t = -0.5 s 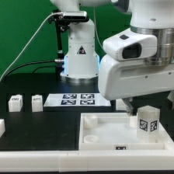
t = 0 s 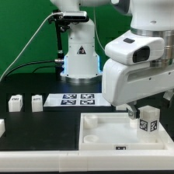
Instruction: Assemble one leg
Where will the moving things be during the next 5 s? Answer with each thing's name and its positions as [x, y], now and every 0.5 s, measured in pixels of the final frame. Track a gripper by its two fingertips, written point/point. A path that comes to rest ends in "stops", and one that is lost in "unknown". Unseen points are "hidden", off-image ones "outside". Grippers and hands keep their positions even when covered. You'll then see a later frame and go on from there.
gripper: [138, 117]/[163, 108] [144, 114]/[156, 110] [144, 114]/[157, 111] [146, 111]/[161, 113] [149, 109]/[162, 114] [140, 109]/[171, 115] [136, 115]/[167, 111] [139, 119]/[162, 109] [145, 116]/[156, 111] [145, 116]/[156, 112] [144, 114]/[159, 114]

